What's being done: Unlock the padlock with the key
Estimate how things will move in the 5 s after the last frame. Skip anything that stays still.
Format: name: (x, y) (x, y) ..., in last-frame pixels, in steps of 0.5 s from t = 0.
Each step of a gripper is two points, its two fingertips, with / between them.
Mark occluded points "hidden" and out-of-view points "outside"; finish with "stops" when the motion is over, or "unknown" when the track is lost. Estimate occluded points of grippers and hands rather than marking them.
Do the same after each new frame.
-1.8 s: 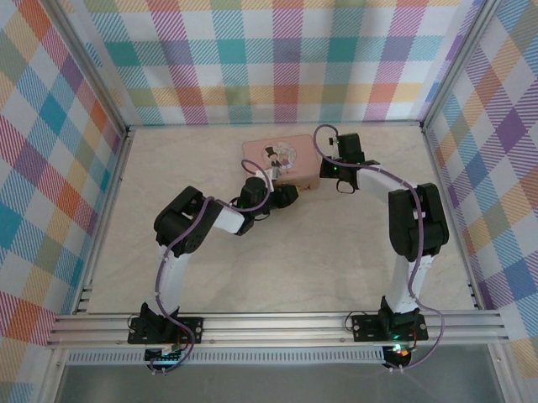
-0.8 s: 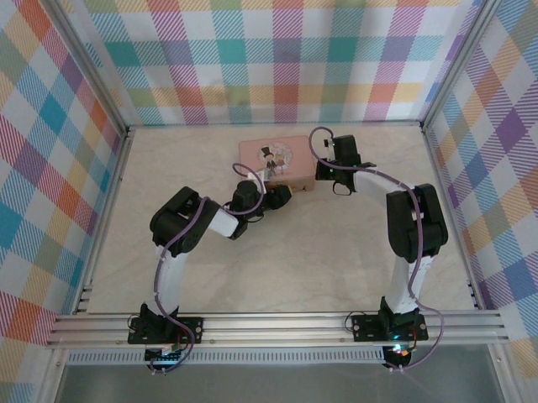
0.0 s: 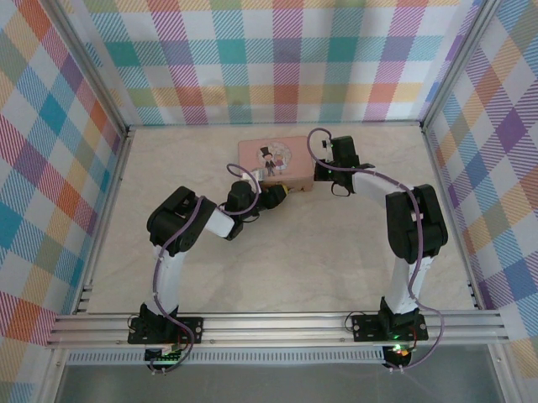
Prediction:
pink tin box: (277, 165) (278, 163) (278, 162) (278, 161) (277, 161) (276, 163) (280, 167) (294, 171) (302, 170) stops
small metal key: hidden hidden hidden hidden hidden hidden (324, 182) (321, 192) (319, 202) (320, 208) (319, 210)
robot's left gripper: (280, 190)/(285, 188) (283, 187)/(290, 185) (285, 187)/(291, 185) (286, 186)/(291, 184) (284, 187)/(286, 187) (280, 190)/(281, 189) (280, 195)/(281, 195) (297, 201)/(298, 200) (306, 197)/(307, 196) (308, 196)/(309, 195) (310, 194)/(312, 193)
robot's right gripper: (318, 168)/(318, 168) (318, 167)/(319, 167) (318, 167)/(319, 167) (319, 166)/(319, 166) (317, 167)/(317, 167) (315, 170)/(315, 170) (325, 179)/(325, 179) (321, 193)/(321, 193) (327, 207)/(327, 207) stops

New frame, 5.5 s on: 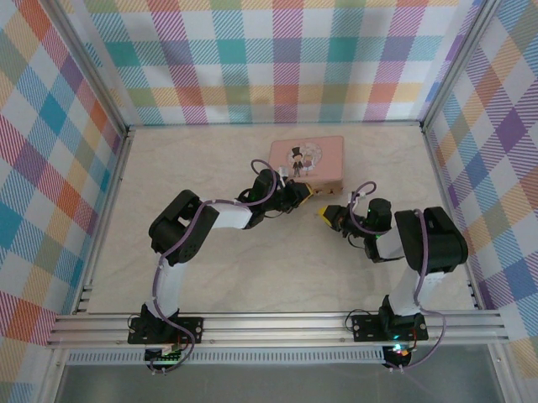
small metal key: (319, 212) (317, 203) (317, 199) (316, 198) (316, 198) (316, 197) (315, 195) (314, 192) (312, 191) (311, 198) (310, 204)
robot's left gripper: (311, 194)/(312, 193) (312, 194)/(313, 193) (313, 193)/(314, 192) (314, 192)/(315, 191) (314, 192)/(315, 191) (314, 191)/(315, 190) (314, 191)/(315, 189) (313, 189)/(314, 188) (310, 188)/(311, 187) (306, 198)/(308, 196) (302, 203)/(304, 202)
robot's right gripper: (319, 210)/(320, 211) (319, 205)/(319, 205) (318, 202)/(318, 202) (318, 201)/(318, 202) (318, 200)/(318, 201) (318, 199)/(317, 200) (318, 194)/(318, 195) (316, 193)/(316, 193) (313, 192)/(313, 192) (312, 196)/(313, 200) (317, 215)/(321, 218)

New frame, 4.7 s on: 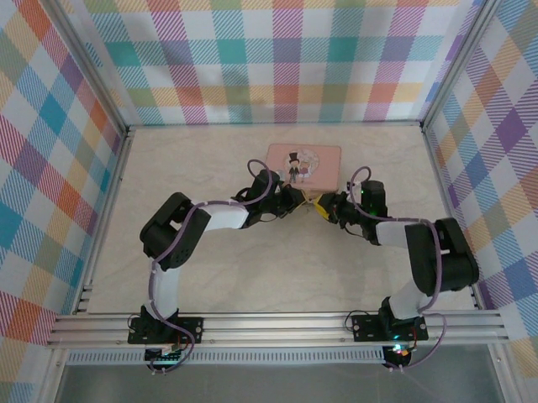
robot's left gripper: (304, 201)/(305, 200) (303, 202)/(305, 201) (303, 203)/(305, 202) (304, 202)/(306, 200) (305, 202)/(306, 201) (305, 201)/(307, 200) (305, 200)/(307, 198) (301, 206)/(307, 202) (291, 213)/(299, 207) (269, 198)/(279, 191) (252, 173)/(264, 166)
robot's right gripper: (314, 201)/(316, 206) (313, 211)/(319, 214) (306, 209)/(316, 209) (302, 211)/(311, 209) (302, 211)/(311, 209) (302, 211)/(310, 208) (304, 207)/(305, 207) (300, 213)/(302, 212) (299, 222)/(301, 221) stops

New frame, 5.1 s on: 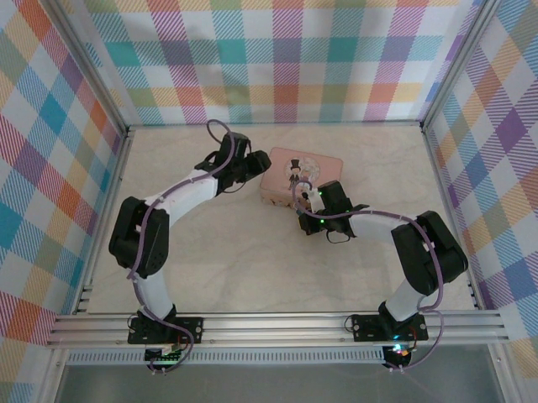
robot's right gripper: (300, 222)/(302, 221) (300, 221)/(301, 220) (299, 218)/(300, 218) (298, 217)/(300, 216) (297, 213)/(298, 212) (293, 217)/(294, 216) (296, 214)/(297, 213) (297, 211)/(298, 209) (292, 213)/(294, 212) (288, 218)/(289, 217) (288, 216)/(288, 215)

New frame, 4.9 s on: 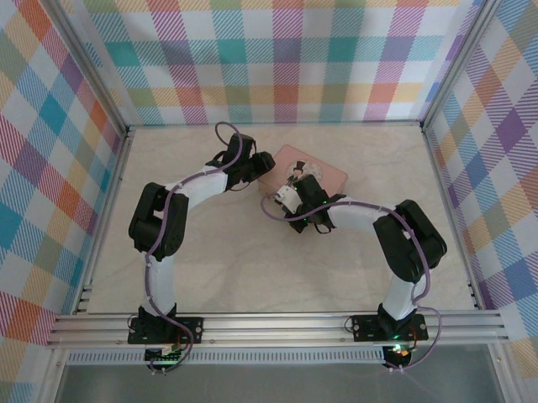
pink tin box: (303, 182) (303, 184) (306, 187) (307, 189) (308, 188) (303, 185) (296, 182) (290, 179) stops
robot's left gripper: (262, 171)/(272, 164) (263, 171)/(273, 165) (265, 173)/(275, 167) (264, 178)/(274, 171) (264, 178)/(274, 171) (264, 178)/(273, 171) (263, 178)/(273, 171) (250, 187)/(260, 180) stops
robot's right gripper: (288, 216)/(288, 215) (288, 219)/(289, 218) (290, 222)/(291, 221) (290, 224)/(290, 223) (288, 223)/(297, 218) (315, 217)/(329, 216) (322, 202)/(337, 206) (313, 178)/(327, 181) (313, 208)/(325, 208) (293, 223)/(306, 219) (290, 215)/(298, 211)

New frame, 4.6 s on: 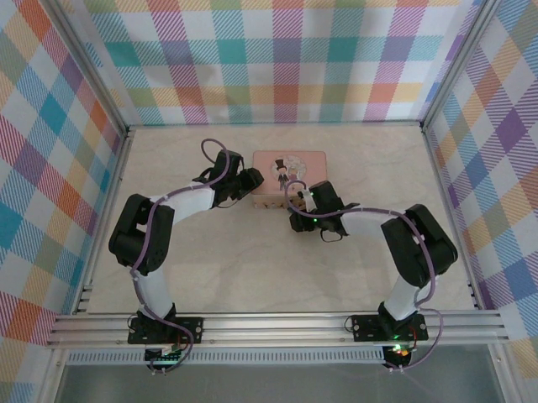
small blue padlock: (291, 208) hidden hidden hidden hidden hidden hidden hidden hidden (254, 253) (254, 253)
robot's left gripper: (250, 187)/(260, 180) (251, 186)/(261, 179) (252, 185)/(261, 178) (251, 184)/(260, 177) (250, 183)/(260, 175) (251, 182)/(260, 175) (233, 186)/(243, 178) (219, 198)/(230, 188) (212, 202)/(224, 192) (205, 205)/(225, 190) (187, 187)/(215, 176)
robot's right gripper: (293, 221)/(306, 217) (289, 216)/(297, 213) (292, 215)/(292, 215) (295, 214)/(296, 214) (294, 212)/(295, 211) (282, 211)/(282, 210) (276, 215)/(276, 214) (258, 243)/(258, 243) (258, 259)/(259, 254) (259, 238)/(270, 219) (304, 188)/(332, 178)

